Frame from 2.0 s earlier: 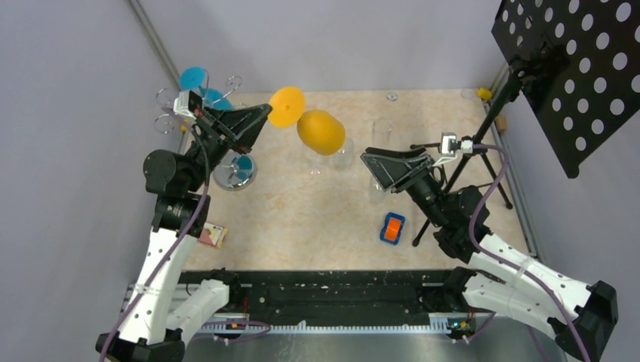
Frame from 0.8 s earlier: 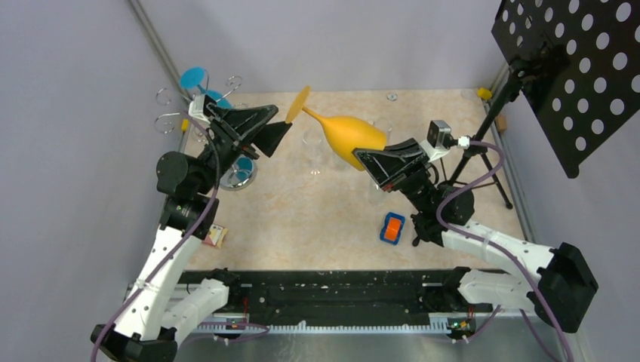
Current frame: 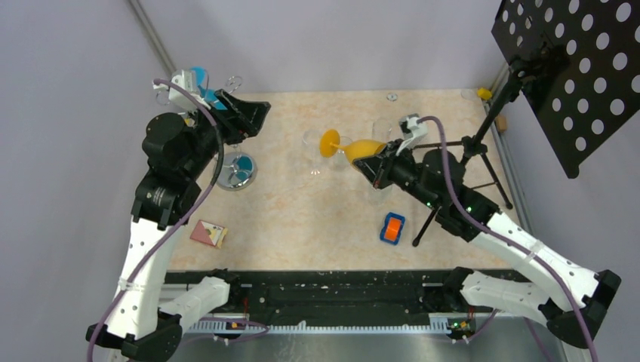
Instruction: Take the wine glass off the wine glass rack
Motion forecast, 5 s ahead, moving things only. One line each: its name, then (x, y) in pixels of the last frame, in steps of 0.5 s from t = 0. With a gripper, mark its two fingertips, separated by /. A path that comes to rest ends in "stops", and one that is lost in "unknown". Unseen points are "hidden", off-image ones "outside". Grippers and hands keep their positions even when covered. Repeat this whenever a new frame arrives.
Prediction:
yellow wine glass: (356, 149) (347, 171) (344, 186) stops
robot's left gripper: (246, 110)/(267, 103) (235, 104)/(258, 97) (235, 104)/(258, 97) (229, 101)/(253, 93) (203, 96)/(224, 82) (162, 80)/(177, 64) (160, 70)/(169, 55) (167, 71)/(180, 59) (177, 76)/(187, 66) (180, 74)/(188, 65) (186, 73)/(191, 67)
robot's right gripper: (355, 160)/(355, 160) (342, 194)/(343, 193) (339, 196)/(340, 195) (335, 198)/(344, 193) (327, 184)/(338, 177) (327, 176)/(335, 172) (323, 185)/(331, 181) (319, 192)/(328, 186) (314, 196)/(328, 187) stops

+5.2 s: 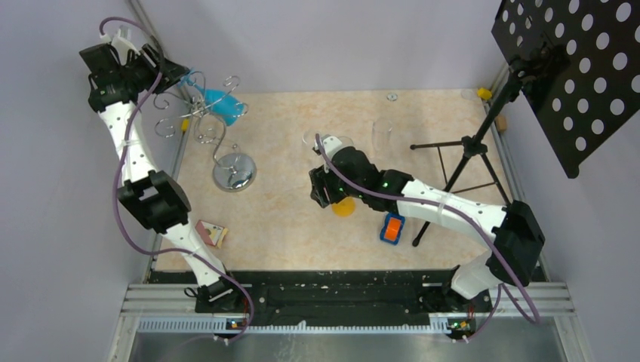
robot's left gripper: (180, 77)/(188, 70) (180, 80)/(186, 73) (183, 77)/(186, 71) (184, 74)/(186, 68) (179, 78)/(187, 70) (184, 75)/(189, 70) (186, 75)/(189, 71) (180, 71)/(184, 66) (161, 65)/(171, 58) (168, 77)/(172, 64) (184, 95)/(184, 80)
robot's right gripper: (312, 195)/(325, 186) (307, 195)/(320, 186) (306, 198)/(319, 188) (305, 199)/(318, 189) (305, 199)/(317, 190) (303, 199)/(316, 190) (303, 201)/(316, 192) (301, 202)/(314, 193) (301, 204)/(314, 194) (304, 205)/(316, 196) (306, 204)/(319, 195)

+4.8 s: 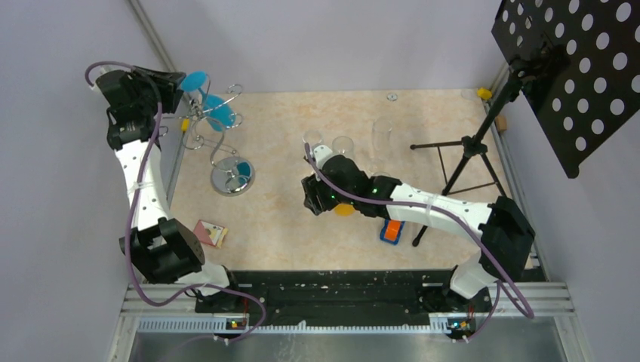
blue wine glass: (211, 101) (211, 101) (210, 100) (206, 97) (210, 86) (212, 92) (197, 98) (206, 84) (223, 61) (243, 46) (268, 78)
robot's left gripper: (181, 89)/(182, 74) (184, 93)/(183, 80) (189, 87)/(189, 81) (190, 81)/(190, 81) (193, 70)/(193, 70) (191, 76)/(191, 76) (178, 81)/(178, 81) (165, 63)/(165, 63) (166, 40)/(166, 40) (214, 50)/(214, 50) (230, 80)/(230, 80)
robot's right gripper: (305, 203)/(317, 194) (307, 204)/(320, 195) (307, 203)/(320, 194) (308, 203)/(320, 194) (308, 204)/(321, 195) (308, 204)/(321, 195) (308, 204)/(320, 195) (308, 203)/(320, 194) (305, 201)/(323, 190) (298, 167)/(318, 158) (333, 105)/(344, 103)

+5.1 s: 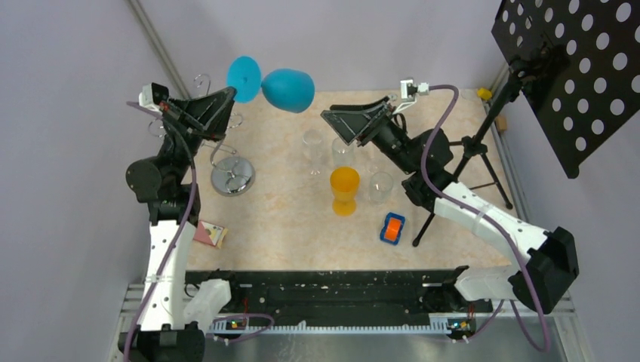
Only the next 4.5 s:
blue wine glass: (273, 86) (281, 107) (290, 126) (299, 145) (303, 169) (311, 186) (309, 191) stops
robot's left gripper: (232, 87)/(232, 87) (235, 106)/(235, 106) (249, 115)/(243, 106) (239, 136)/(255, 128) (222, 147)/(247, 143) (204, 156)/(233, 149) (203, 158)/(232, 150) (199, 159)/(229, 151) (205, 172)/(235, 167) (192, 190)/(223, 182)
robot's right gripper: (323, 111)/(331, 105) (311, 122)/(309, 118) (325, 113)/(325, 113) (315, 142)/(315, 141) (301, 179)/(301, 178) (308, 198)/(309, 197) (300, 200)/(307, 193) (295, 187)/(309, 174) (382, 153)/(404, 147) (439, 153)/(461, 150)

